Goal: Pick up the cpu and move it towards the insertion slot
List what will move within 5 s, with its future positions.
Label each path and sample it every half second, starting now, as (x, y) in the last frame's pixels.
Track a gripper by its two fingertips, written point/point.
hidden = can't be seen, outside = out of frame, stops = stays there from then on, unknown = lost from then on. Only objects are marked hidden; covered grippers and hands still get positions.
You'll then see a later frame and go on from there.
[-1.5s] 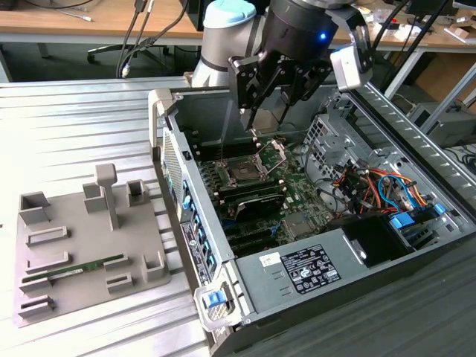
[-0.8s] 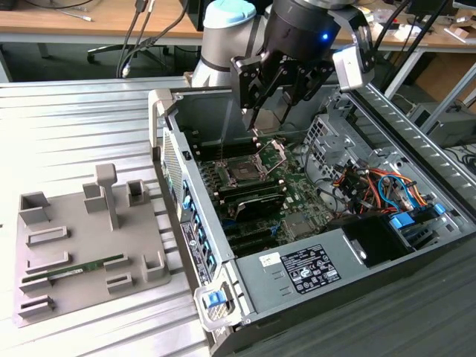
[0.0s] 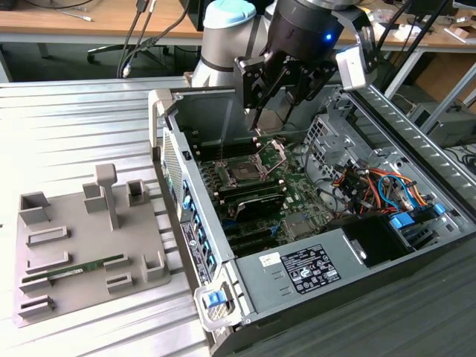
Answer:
square metallic CPU: (270, 120) (272, 120) (273, 120) (275, 120) (278, 120) (280, 120) (282, 120) (284, 120) (285, 120) stops
gripper: (279, 122)/(253, 126) (280, 121)/(254, 126) (282, 121)/(256, 126) (284, 121)/(258, 126) (286, 121)/(261, 126) (288, 121)/(263, 125) (290, 121)/(265, 125) (291, 121)/(266, 126) (293, 121)/(268, 126) stops

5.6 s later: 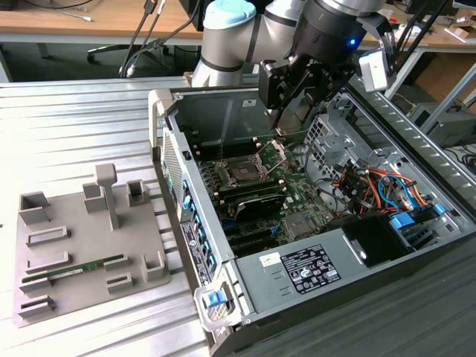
square metallic CPU: (290, 120) (291, 121) (293, 121) (295, 121) (297, 121) (301, 121) (307, 121) (308, 121) (309, 121) stops
gripper: (297, 121)/(273, 126) (299, 121)/(275, 126) (300, 121)/(277, 126) (302, 121)/(278, 126) (303, 121)/(280, 126) (305, 121)/(281, 126) (312, 121)/(289, 125) (314, 121)/(291, 125) (315, 121)/(292, 125) stops

